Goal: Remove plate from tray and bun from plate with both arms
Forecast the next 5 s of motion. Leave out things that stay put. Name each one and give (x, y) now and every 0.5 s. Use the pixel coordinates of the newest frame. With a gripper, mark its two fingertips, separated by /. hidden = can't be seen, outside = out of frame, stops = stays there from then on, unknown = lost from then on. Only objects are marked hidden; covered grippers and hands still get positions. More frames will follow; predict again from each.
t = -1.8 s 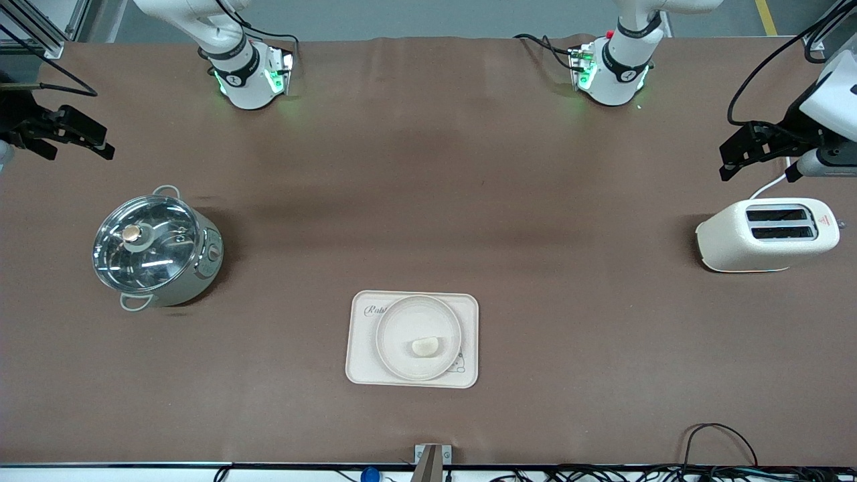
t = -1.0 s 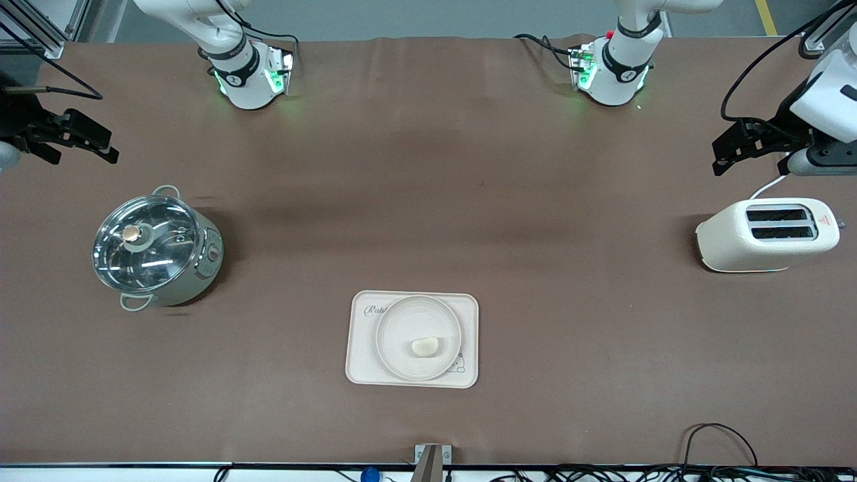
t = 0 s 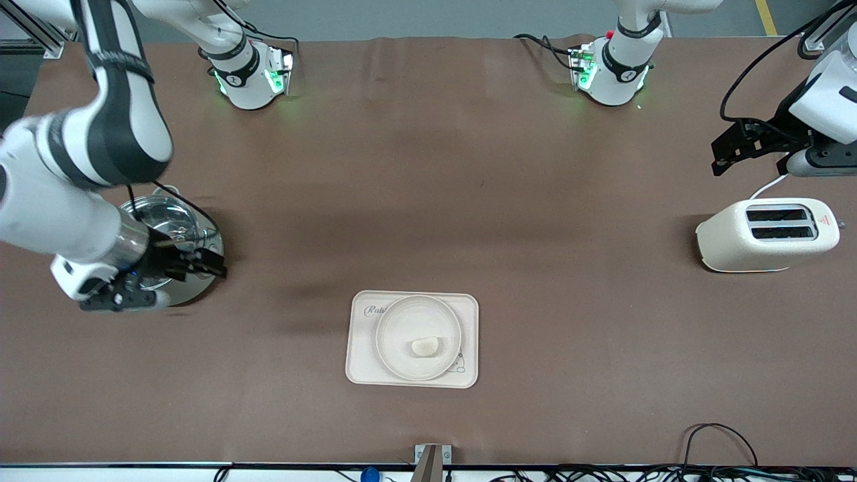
round cream plate: (419, 337) (419, 337) (419, 337) (419, 337) (419, 337) (418, 324) (417, 309) (417, 291) (427, 234) stops
small white bun: (424, 347) (424, 347) (424, 347) (424, 347) (424, 347) (424, 329) (424, 310) (425, 288) (435, 232) stops
robot's right gripper: (185, 277)/(223, 274) (274, 315)/(302, 311) (332, 323)/(358, 320) (366, 326)/(387, 324) (376, 329)/(392, 328) (379, 332)/(385, 331) (377, 331)/(378, 331) (373, 299)/(374, 298) (386, 242)/(388, 242) stops

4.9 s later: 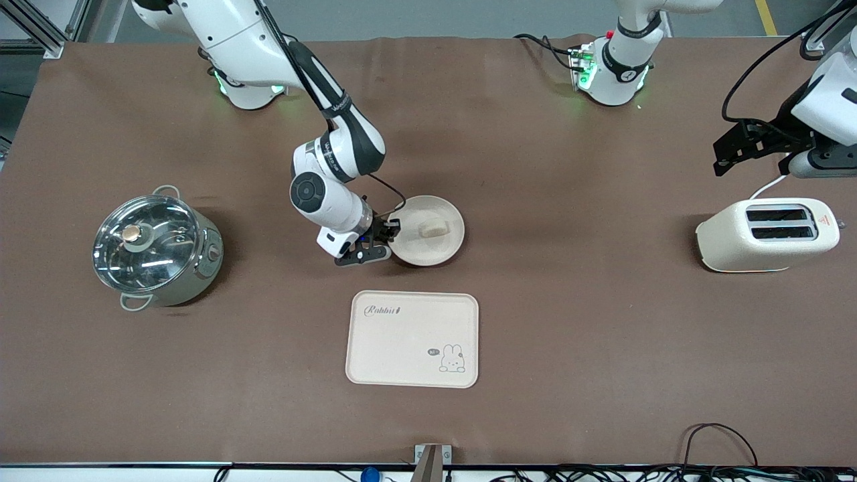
robot's left gripper: (719, 171)/(778, 171) (713, 172)/(771, 170) (535, 217)/(582, 211) (423, 235)/(461, 232) (410, 238)/(445, 233) (413, 232)/(443, 227) (425, 233)/(434, 231) (486, 253)/(491, 252) (586, 287)/(591, 287) (587, 287)/(595, 288) (588, 292)/(622, 296)
robot's right gripper: (386, 239)/(390, 238) (351, 257)/(380, 252) (237, 270)/(278, 266) (143, 238)/(191, 237) (57, 177)/(109, 174) (52, 163)/(104, 159) (51, 163)/(104, 160) (59, 164)/(113, 159) (77, 166)/(131, 159) (62, 162)/(116, 156) (56, 162)/(111, 157)

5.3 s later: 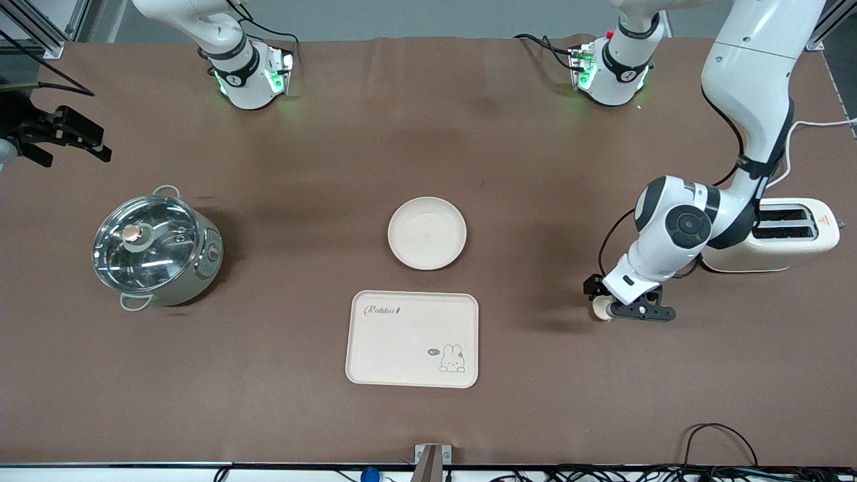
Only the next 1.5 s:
robot's left gripper: (591, 298)/(629, 302) (604, 295)/(645, 297) (658, 252)/(713, 252) (719, 191)/(779, 189)

